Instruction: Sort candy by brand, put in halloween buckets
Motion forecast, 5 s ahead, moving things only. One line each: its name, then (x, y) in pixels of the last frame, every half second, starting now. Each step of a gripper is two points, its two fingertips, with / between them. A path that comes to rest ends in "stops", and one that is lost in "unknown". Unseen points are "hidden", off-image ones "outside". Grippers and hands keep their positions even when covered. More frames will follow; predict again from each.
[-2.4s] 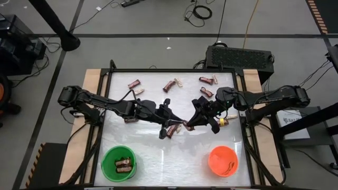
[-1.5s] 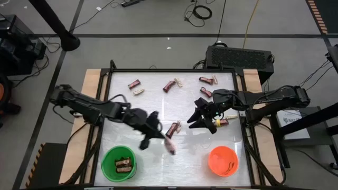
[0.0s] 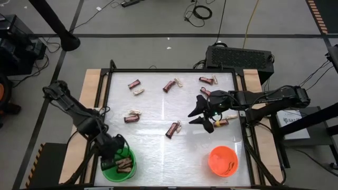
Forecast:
brown candy bar: (206, 92) hidden hidden (206, 92) (206, 92) (187, 92) (179, 94) (177, 94) (177, 94) (177, 93) (157, 113)
robot's left gripper: (112, 163)/(112, 164) (142, 131)/(143, 132) (149, 93)/(150, 99) (164, 85)/(163, 93) (166, 87)/(166, 95) (170, 86)/(169, 93) (174, 84)/(172, 93) (178, 88)/(176, 95) (177, 91)/(177, 91) (177, 89)/(177, 89) (167, 87)/(167, 87)
robot's right gripper: (189, 123)/(188, 117) (198, 98)/(201, 94) (201, 93)/(205, 90) (202, 92)/(206, 90) (203, 93)/(205, 92) (185, 92)/(185, 92) (177, 95)/(177, 95) (176, 94)/(176, 94) (176, 93)/(176, 93) (175, 94)/(176, 91) (179, 92)/(181, 88)

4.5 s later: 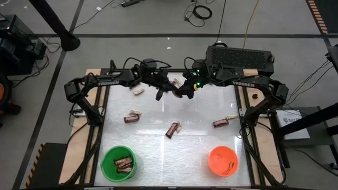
brown candy bar: (177, 93) (157, 113) (137, 133) (124, 150) (119, 159) stops
robot's left gripper: (177, 89)/(177, 89) (167, 87)/(167, 87) (140, 125)/(140, 125) (124, 153)/(124, 153) (119, 157)/(119, 158) (118, 150)/(118, 153) (127, 131)/(127, 138) (146, 106)/(147, 113) (148, 103)/(150, 110) stops
robot's right gripper: (175, 94)/(176, 91) (179, 92)/(181, 88) (179, 92)/(180, 88) (176, 99)/(177, 94) (174, 115)/(176, 111) (175, 123)/(178, 118) (184, 125)/(187, 120) (204, 119)/(208, 112) (210, 123)/(216, 119) (210, 125)/(215, 122) (213, 125)/(216, 123)

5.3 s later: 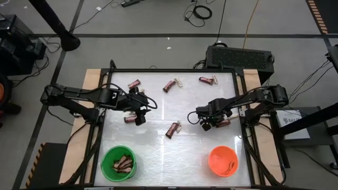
brown candy bar: (223, 123) (213, 121) hidden (173, 113) (171, 115) (171, 116) (164, 120) (130, 150) (124, 159) (125, 162) (127, 161)
robot's left gripper: (149, 103)/(151, 110) (151, 103)/(153, 109) (156, 106)/(157, 112) (168, 108)/(168, 115) (170, 112)/(170, 119) (170, 114)/(170, 115) (163, 119)/(163, 119) (132, 147)/(132, 147) (122, 158)/(122, 158) (122, 158)/(121, 162) (128, 148)/(128, 151)
robot's right gripper: (215, 124)/(216, 123) (206, 120)/(206, 120) (187, 113)/(187, 113) (170, 112)/(170, 112) (169, 113)/(169, 113) (168, 113)/(168, 113) (174, 111)/(175, 109) (171, 109)/(173, 106) (170, 111)/(171, 108) (174, 112)/(175, 109) (178, 100)/(178, 96)

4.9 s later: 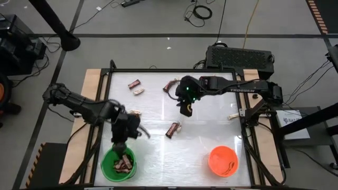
orange bucket: (223, 161) (223, 161) (223, 161) (223, 161) (223, 161) (224, 160) (225, 160) (227, 159) (228, 158) stops
robot's left gripper: (122, 155)/(122, 158) (145, 103)/(147, 107) (136, 82)/(139, 86) (133, 80)/(136, 83) (129, 72)/(134, 75) (128, 73)/(132, 76) (128, 73)/(132, 76) (129, 74)/(133, 77) stops
robot's right gripper: (177, 104)/(178, 100) (180, 86)/(182, 83) (178, 85)/(180, 84) (176, 86)/(178, 84) (166, 87)/(168, 86) (166, 90)/(169, 89) (168, 88)/(170, 87) (195, 75)/(198, 74) (199, 77)/(205, 72) (199, 79)/(205, 74) (201, 80)/(205, 75)

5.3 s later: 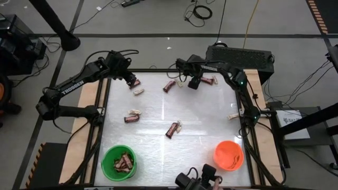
brown candy bar: (206, 80) (206, 80) (206, 80) (192, 79) (177, 78) (163, 78) (164, 81) (165, 84) (165, 85) (164, 84) (159, 89)
robot's left gripper: (131, 73)/(135, 76) (131, 73)/(135, 76) (131, 73)/(135, 76) (133, 74)/(136, 77) (147, 77)/(148, 79) (152, 71)/(154, 72) (160, 76)/(161, 78) stops
robot's right gripper: (200, 80)/(202, 74) (201, 82)/(202, 76) (201, 80)/(201, 78) (200, 76)/(200, 76) (173, 66)/(173, 66) (162, 70)/(162, 70) (164, 75)/(164, 75) (163, 78)/(163, 78) (162, 78)/(162, 78) (162, 77)/(162, 77) (163, 79)/(164, 76)

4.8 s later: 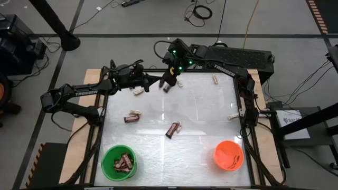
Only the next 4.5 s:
brown candy bar: (162, 83) (155, 99) (156, 99) (156, 99) (156, 99) (155, 100) (149, 104) (133, 116) (118, 142) (119, 156)
robot's left gripper: (160, 78)/(160, 78) (158, 85)/(158, 85) (149, 97)/(151, 100) (147, 98)/(152, 105) (150, 97)/(156, 105) (150, 99)/(153, 103) (147, 105)/(147, 105) (127, 121)/(127, 121) (111, 147)/(111, 148) (108, 155)/(108, 158)
robot's right gripper: (163, 78)/(163, 76) (167, 83)/(169, 78) (168, 85)/(170, 80) (168, 85)/(170, 80) (167, 84)/(169, 79) (167, 84)/(169, 79) (167, 84)/(169, 79) (166, 85)/(167, 79) (166, 87)/(166, 81) (165, 87)/(165, 81)

